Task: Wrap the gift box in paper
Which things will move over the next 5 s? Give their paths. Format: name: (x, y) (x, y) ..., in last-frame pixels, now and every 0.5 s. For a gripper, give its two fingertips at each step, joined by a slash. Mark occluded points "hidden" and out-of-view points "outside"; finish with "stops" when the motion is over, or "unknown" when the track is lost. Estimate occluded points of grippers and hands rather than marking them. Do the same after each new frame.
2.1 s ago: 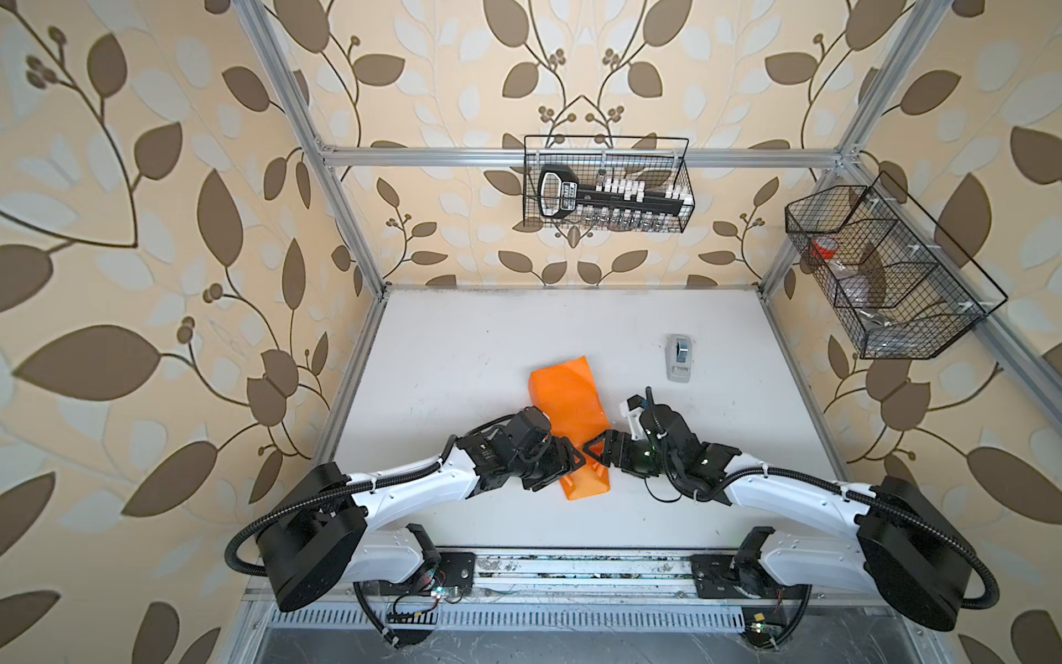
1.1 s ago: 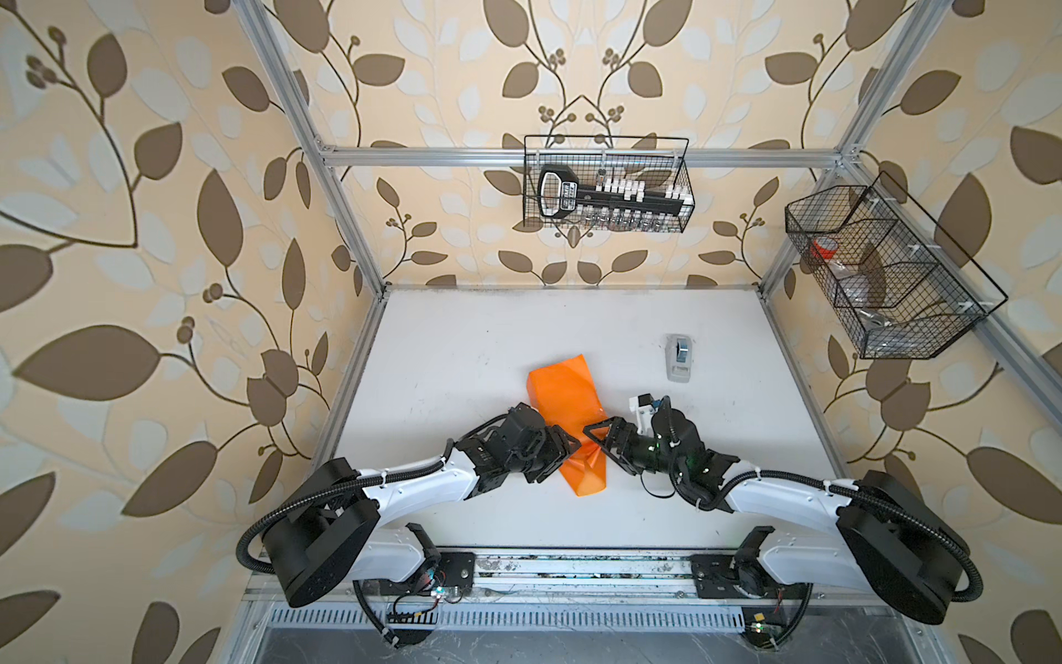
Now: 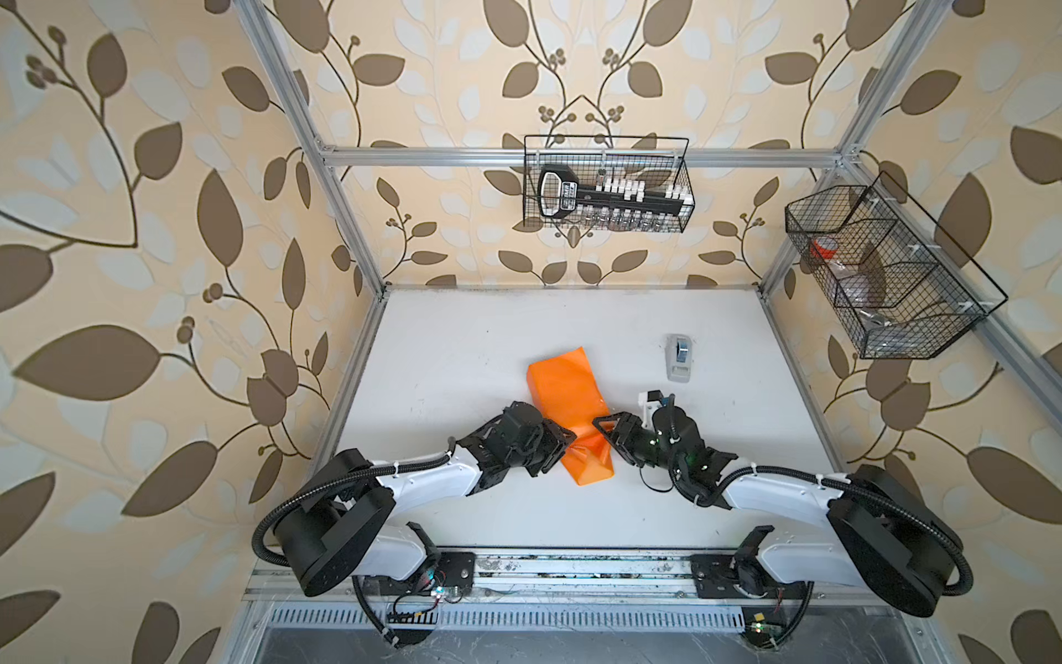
right gripper: (592, 420)/(606, 437) (627, 427)/(636, 443) (613, 430)/(621, 444) (600, 434)/(606, 445) (586, 438)/(591, 447) (588, 437)/(592, 447) (590, 439)/(593, 448) (590, 443)/(594, 451) stops

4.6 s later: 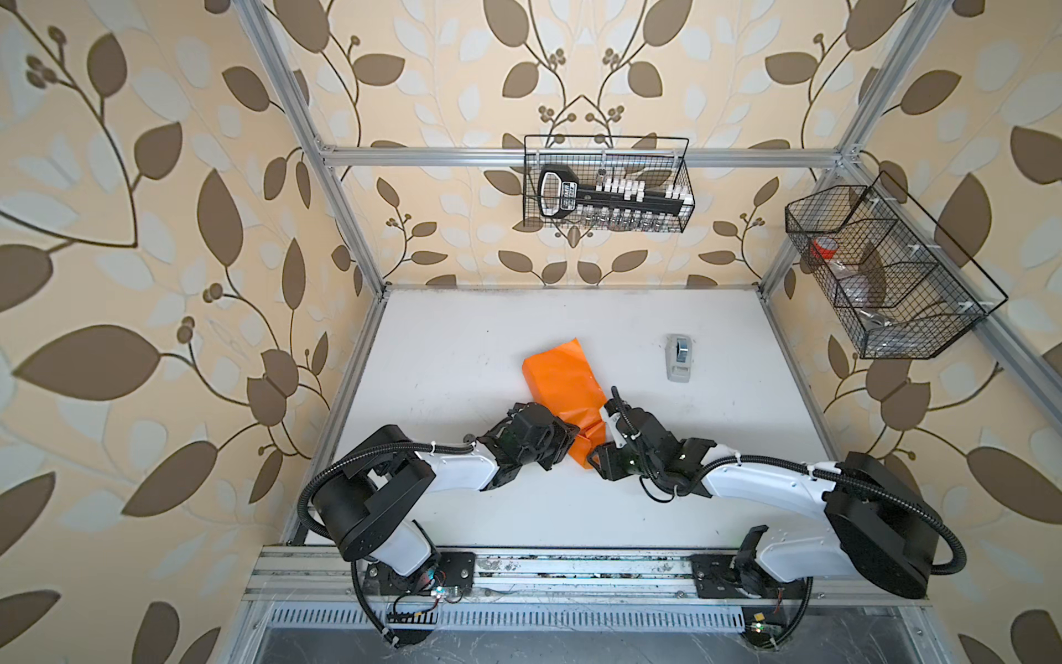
gift box in orange paper: (566, 390) (565, 390) (563, 389) (563, 388) (562, 388) (561, 388) (561, 389) (559, 392) (549, 393) stops
left gripper: (579, 428)/(576, 435) (579, 428)/(576, 435) (566, 438)/(563, 445) (570, 451)/(567, 458) (579, 454)/(576, 462) (579, 452)/(576, 460) (577, 450)/(573, 457) (568, 448)/(565, 455) (542, 441)/(538, 448) (527, 435)/(524, 441) (526, 432)/(523, 438)
right gripper: (587, 455)/(592, 461) (585, 444)/(590, 456) (582, 438)/(587, 451) (580, 437)/(585, 450) (579, 437)/(584, 449) (578, 437)/(583, 449) (578, 416)/(583, 427) (573, 389)/(578, 399) (558, 401)/(563, 410) stops

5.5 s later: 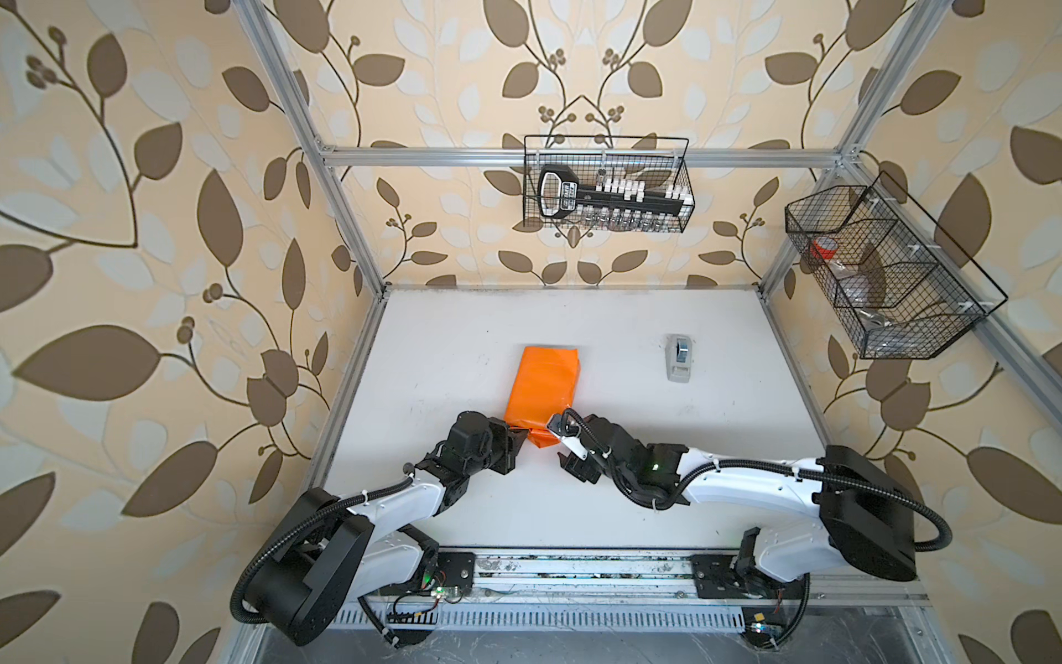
left gripper: (529, 432)/(526, 437) (529, 430)/(526, 437) (528, 427)/(524, 435) (527, 420)/(524, 438) (524, 403)/(522, 447) (526, 406)/(522, 446) (529, 404)/(524, 438) (531, 403)/(525, 431) stops
right gripper: (558, 452)/(561, 461) (543, 460)/(546, 475) (534, 445)/(539, 460) (533, 444)/(541, 460) (534, 439)/(544, 458) (534, 432)/(544, 453) (565, 400)/(574, 421) (603, 361)/(610, 380) (647, 342)/(652, 357) (678, 350)/(681, 358) (677, 349)/(680, 358)

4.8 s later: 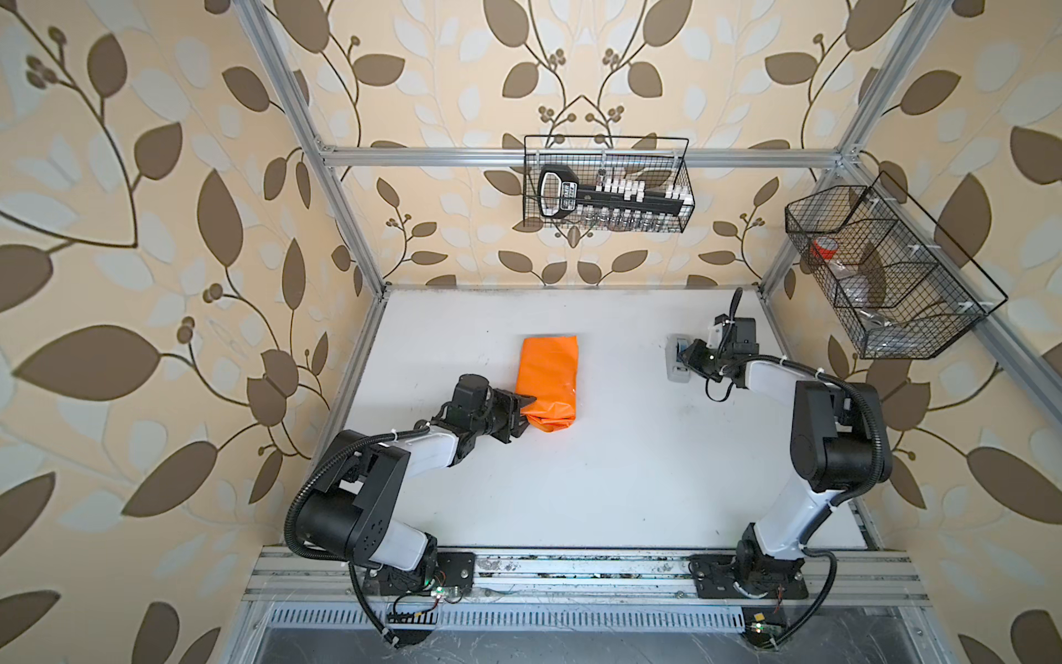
right gripper: (677, 349)/(680, 357) (676, 350)/(680, 358) (675, 352)/(679, 360) (679, 354)/(682, 362) (679, 356)/(682, 365) (677, 364)/(680, 371) (675, 373)/(679, 379) (674, 380)/(677, 385) (674, 378)/(677, 383) (677, 380)/(680, 385) (683, 398)/(686, 403)

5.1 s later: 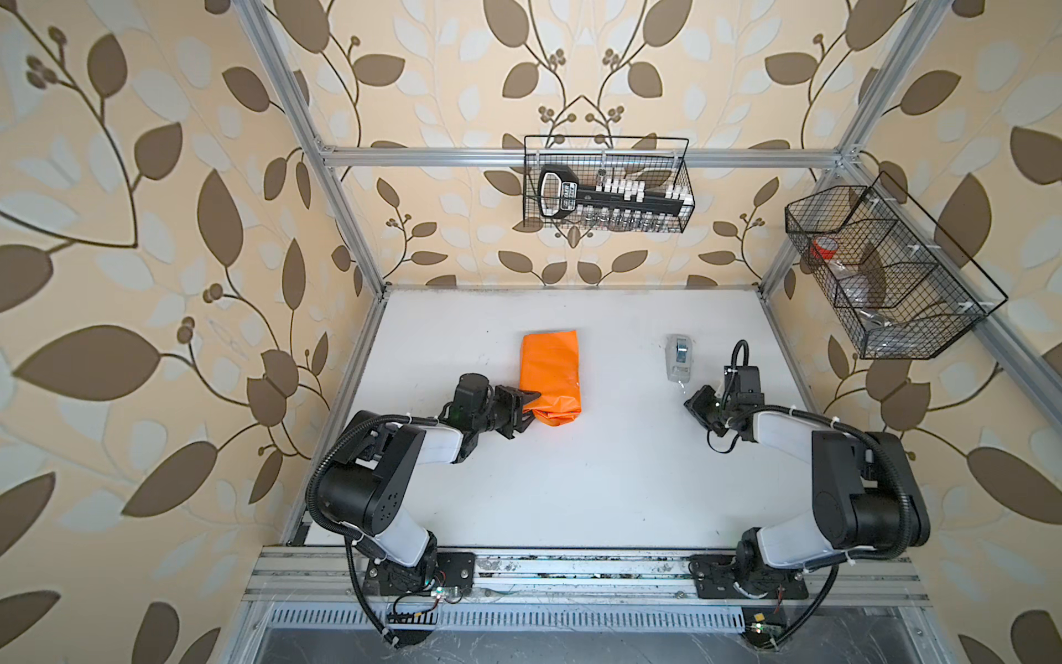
right gripper: (684, 402)/(687, 407) (680, 377)/(687, 392) (710, 360)/(717, 378) (672, 367)/(682, 380) (665, 372)/(679, 383) (666, 376)/(675, 384) (672, 375)/(678, 381) (679, 370)/(682, 375) (677, 364)/(680, 369) (674, 365)/(677, 372) (677, 378)/(680, 383)

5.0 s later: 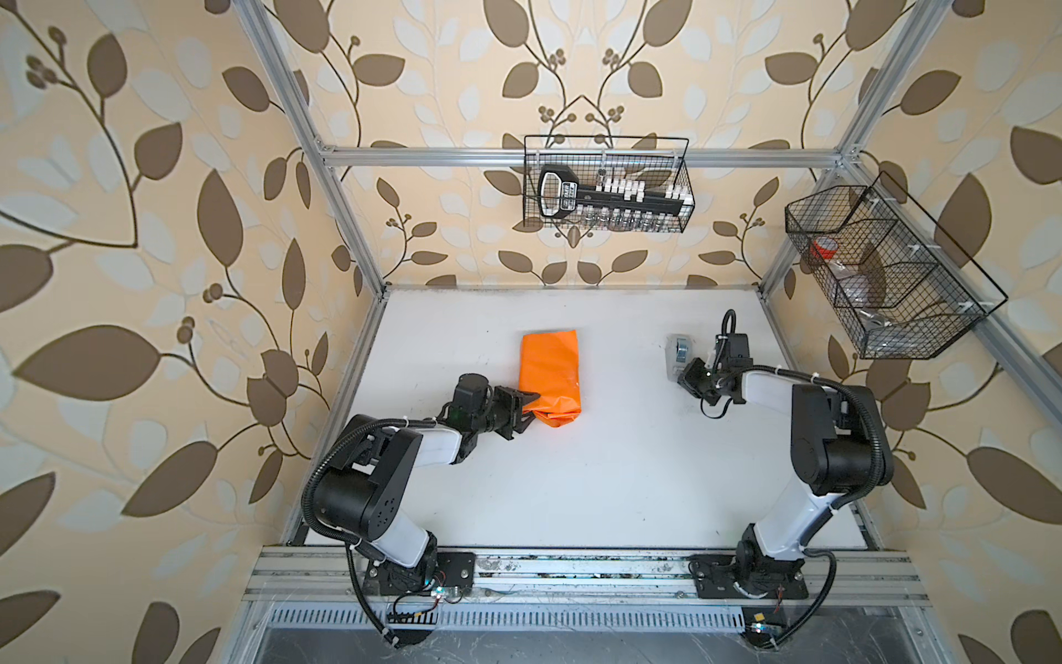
right gripper: (677, 378)/(680, 383) (687, 387)/(690, 392) (626, 390)/(639, 405) (592, 395)/(606, 411) (558, 400)/(574, 417) (540, 398)/(557, 417) (534, 391)/(550, 413) (528, 391)/(545, 413) stops

